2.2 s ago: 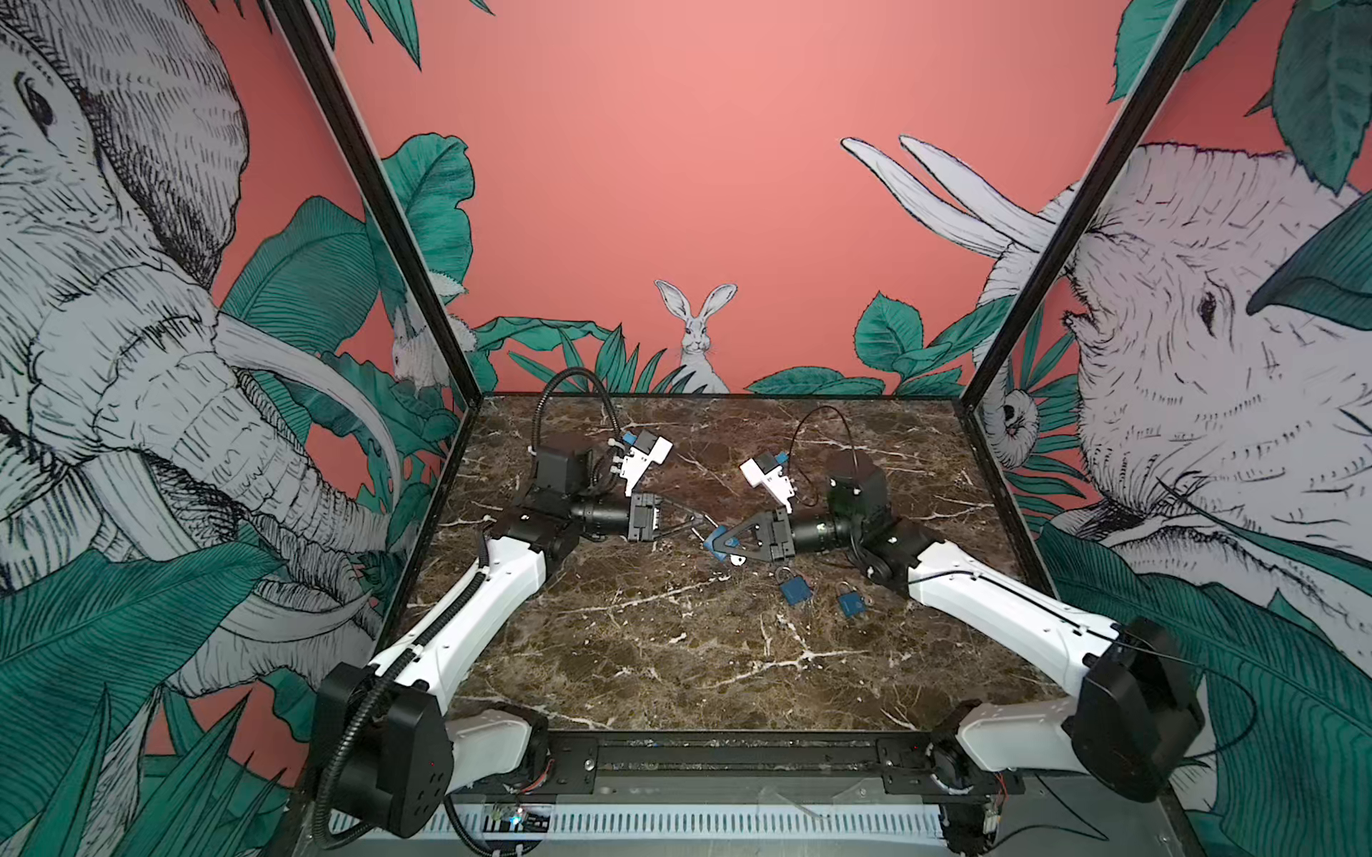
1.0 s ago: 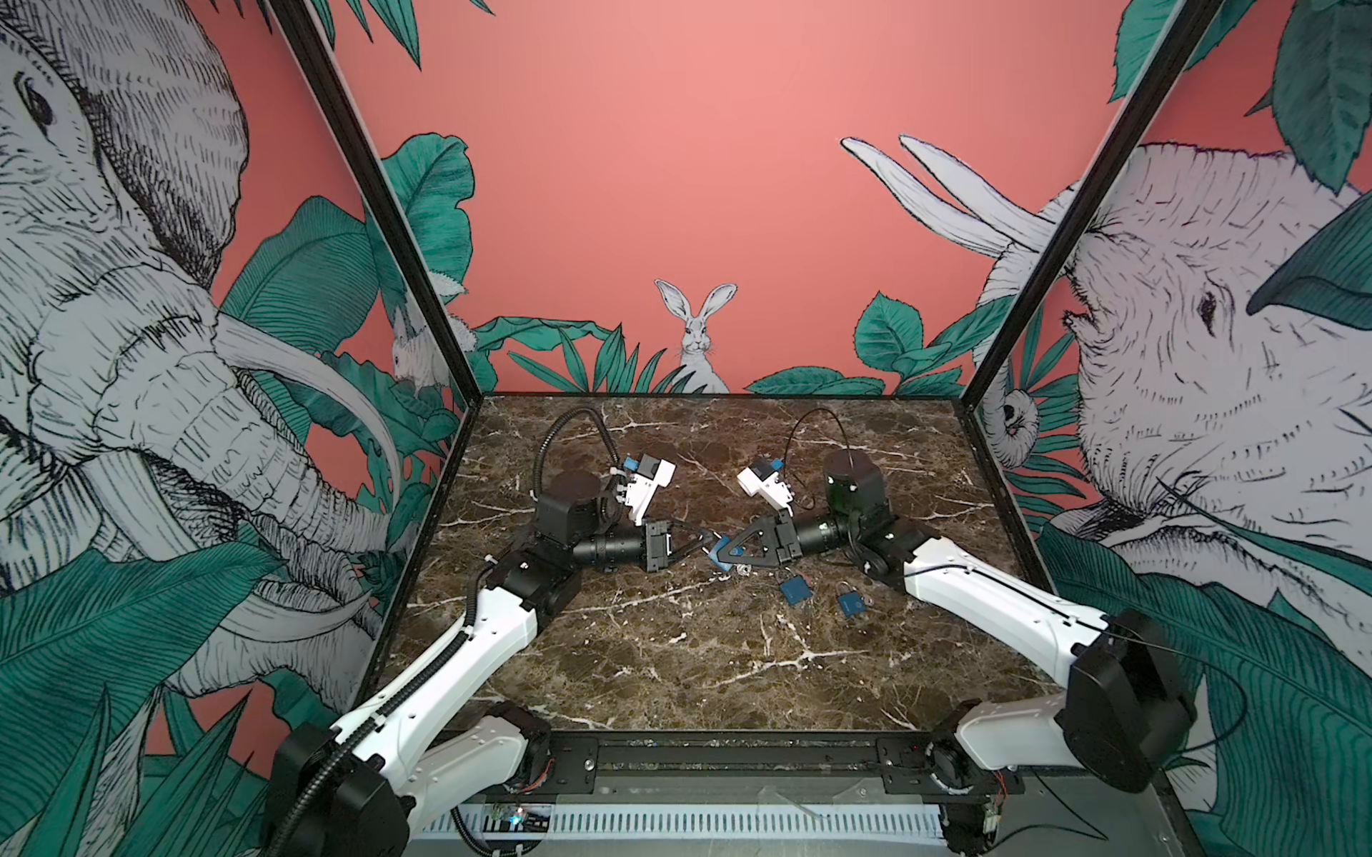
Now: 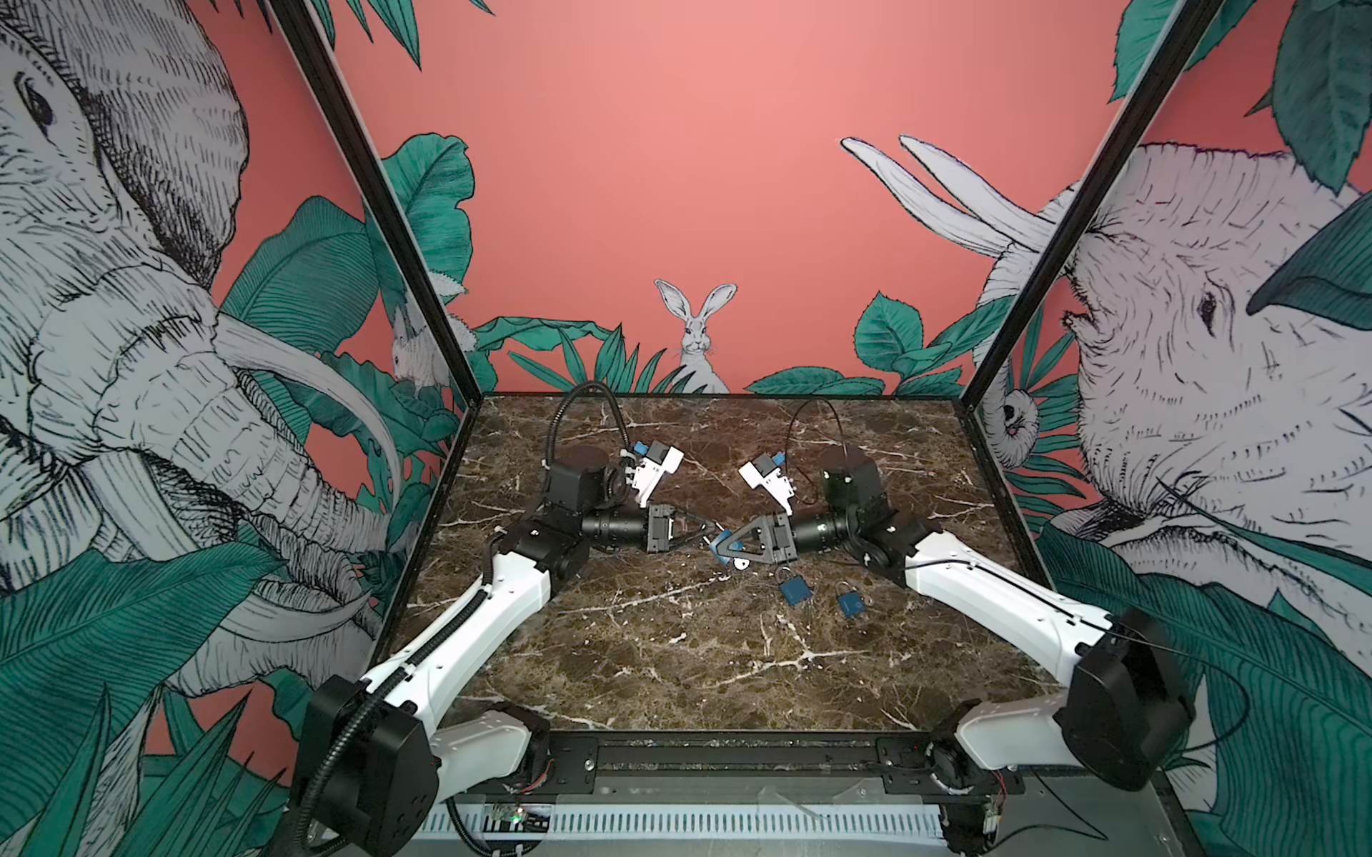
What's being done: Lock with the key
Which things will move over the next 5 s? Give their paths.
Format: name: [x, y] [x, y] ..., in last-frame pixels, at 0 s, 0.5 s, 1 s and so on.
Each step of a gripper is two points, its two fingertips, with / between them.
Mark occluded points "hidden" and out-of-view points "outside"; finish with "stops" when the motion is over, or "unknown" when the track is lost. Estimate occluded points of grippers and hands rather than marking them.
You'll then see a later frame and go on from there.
blue padlock: [720, 540] [718, 540] [718, 536] [718, 533] [701, 521] [701, 521] [692, 514] [671, 507] [696, 564] [708, 596] [712, 600]
small silver key: [740, 561] [737, 561] [735, 557] [735, 555] [722, 542] [720, 540] [712, 529] [721, 545] [750, 562] stops
robot's left gripper: [712, 527]/[713, 527] [709, 527]/[710, 527] [709, 527]/[710, 527] [707, 524]/[708, 523] [689, 511]/[690, 511] [687, 510]/[688, 510] [674, 500]/[675, 499] [652, 490]/[653, 489] [688, 557]/[690, 556] [700, 587]/[702, 586] [704, 587]/[706, 587]
robot's right gripper: [719, 552]/[719, 552] [717, 552]/[718, 551] [715, 547]/[717, 547] [714, 546]/[717, 544] [714, 546]/[717, 544] [715, 542]/[715, 542] [714, 537]/[714, 537] [724, 557]/[724, 557] [753, 563]/[753, 563] stops

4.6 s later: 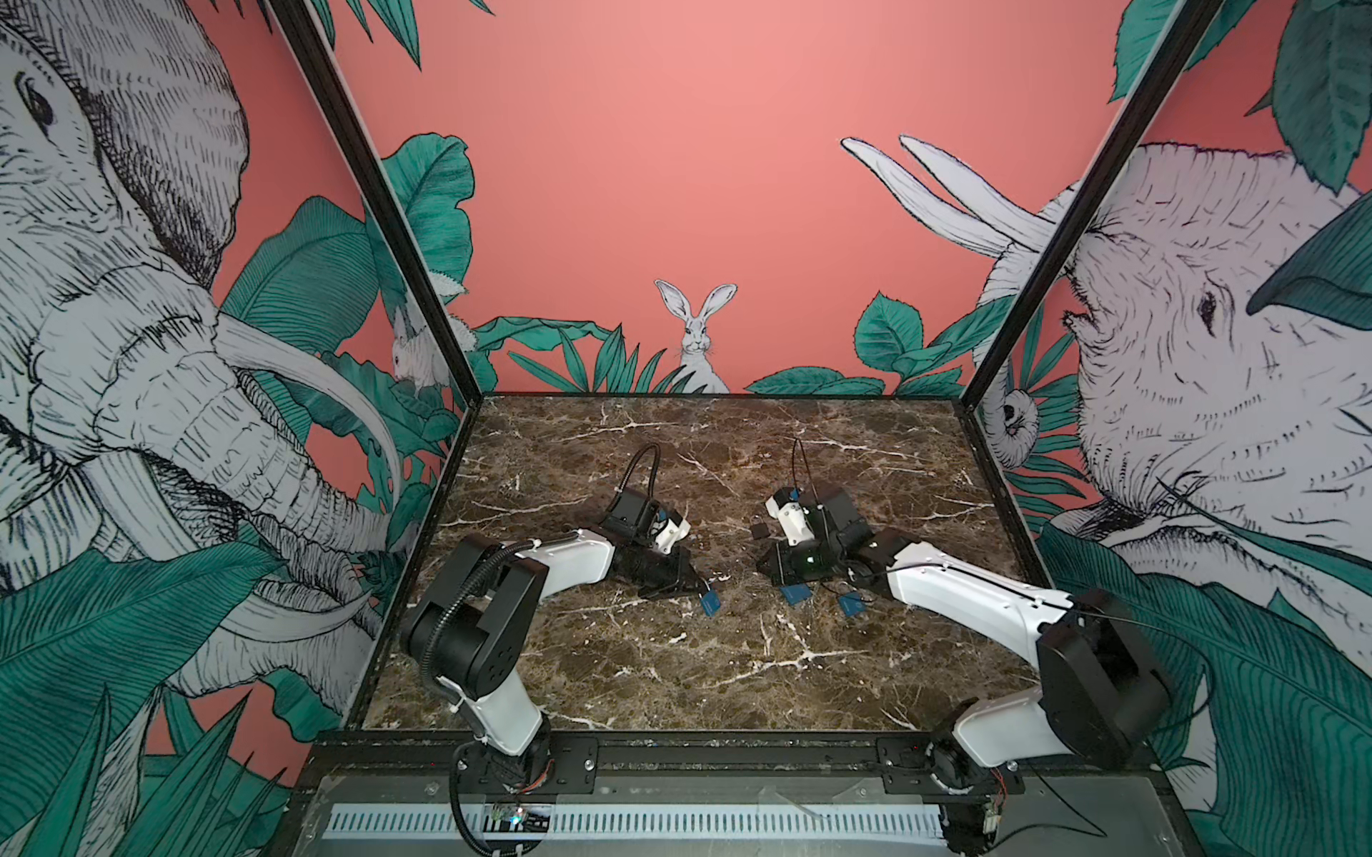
small silver key: [759, 568] [752, 573] [743, 578] [732, 582] [723, 580] stops
robot's left gripper: [701, 588]/[703, 587] [703, 588]/[706, 586] [692, 584]/[703, 581] [666, 554]/[678, 551] [661, 563]/[672, 559] [656, 558]/[667, 554] [606, 508]/[631, 504] [565, 497]/[610, 491] [522, 483]/[571, 478] [523, 484]/[569, 486] [532, 501]/[576, 506]
robot's right gripper: [757, 567]/[757, 567] [751, 572]/[751, 572] [741, 573]/[741, 573] [731, 589]/[731, 589] [723, 592]/[725, 592] [724, 591]/[732, 590] [751, 538]/[767, 534] [842, 487]/[896, 487] [900, 507]/[953, 519] [903, 511]/[956, 523] [887, 510]/[938, 516]

